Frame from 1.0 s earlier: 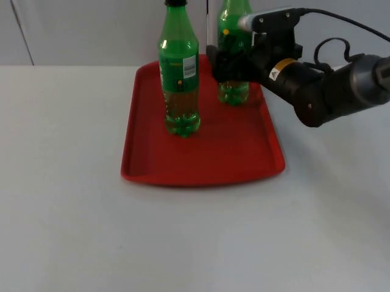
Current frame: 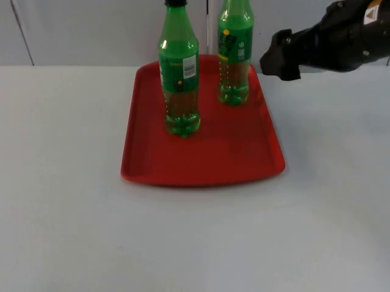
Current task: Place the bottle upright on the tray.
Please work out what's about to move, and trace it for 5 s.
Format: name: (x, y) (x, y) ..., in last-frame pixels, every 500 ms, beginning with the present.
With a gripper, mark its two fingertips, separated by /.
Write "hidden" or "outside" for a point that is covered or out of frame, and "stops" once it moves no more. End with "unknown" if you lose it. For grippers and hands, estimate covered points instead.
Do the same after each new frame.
robot's right gripper: (278, 64)/(323, 54) (314, 61)/(365, 53) (316, 50)/(371, 40) (345, 51)/outside outside outside outside outside outside outside outside

